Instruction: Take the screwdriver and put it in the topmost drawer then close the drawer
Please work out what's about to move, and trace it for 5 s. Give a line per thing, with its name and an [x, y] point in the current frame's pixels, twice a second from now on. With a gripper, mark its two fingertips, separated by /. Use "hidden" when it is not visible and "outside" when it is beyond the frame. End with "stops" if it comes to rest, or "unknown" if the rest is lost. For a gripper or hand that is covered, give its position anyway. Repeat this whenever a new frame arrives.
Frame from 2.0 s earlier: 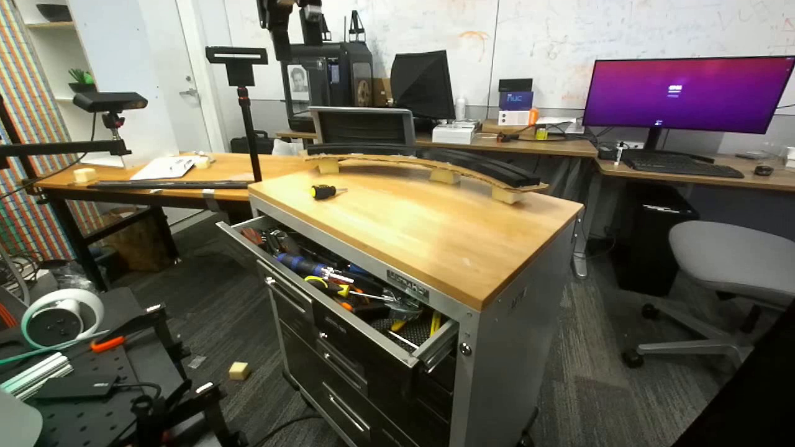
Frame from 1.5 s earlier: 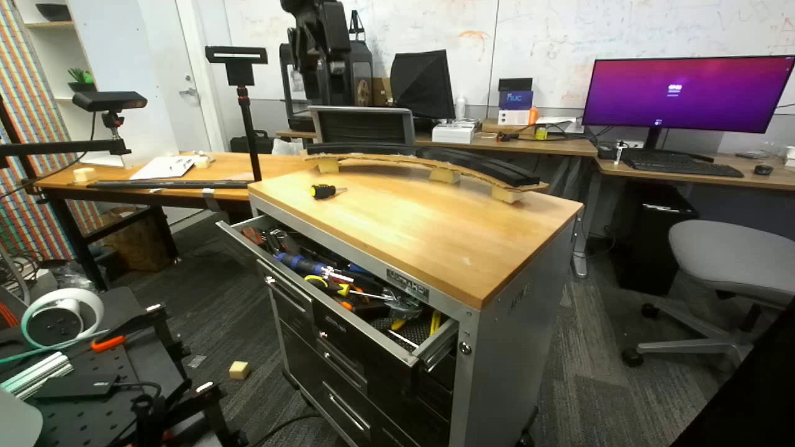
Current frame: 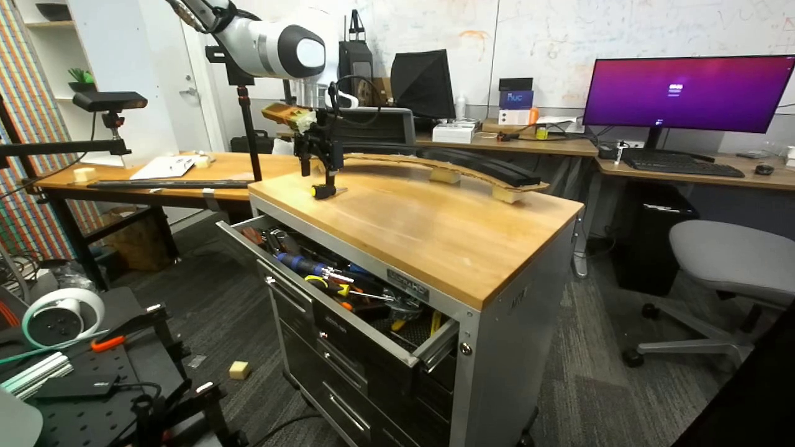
black and yellow stubby screwdriver: [325, 191] [325, 191] [325, 193] [323, 201] [320, 217] [323, 234] [326, 248] [329, 261] [330, 269] stops
gripper: [330, 186]/[307, 178] [343, 191]/[323, 185] [330, 195]/[321, 193] [330, 204]/[322, 201] [322, 222]/[319, 218] [324, 243]/[327, 237] [325, 249]/[333, 243] [312, 247]/[328, 234] [287, 271]/[295, 252] [297, 274]/[298, 260] [316, 269]/[313, 258]

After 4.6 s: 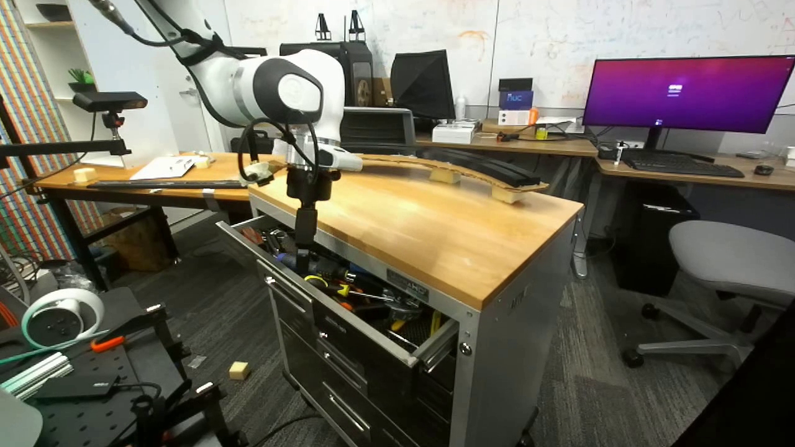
black and yellow stubby screwdriver: [328, 269] [333, 269] [339, 271] [340, 273] [339, 273] [339, 273] [342, 272] [349, 269] hidden hidden hidden
black metal drawer with silver handle: [338, 293] [338, 293] [338, 293] [338, 293] [338, 293] [338, 293] [341, 292] [349, 288] [359, 285] stops
gripper: [303, 270]/[304, 256] [316, 271]/[313, 262] [322, 272]/[322, 270] [324, 272]/[324, 271] [307, 274]/[303, 268] [294, 289]/[285, 282] [299, 293]/[295, 291] [308, 285]/[307, 285] [333, 274]/[332, 274] [340, 275]/[338, 275] [345, 229]/[335, 230]

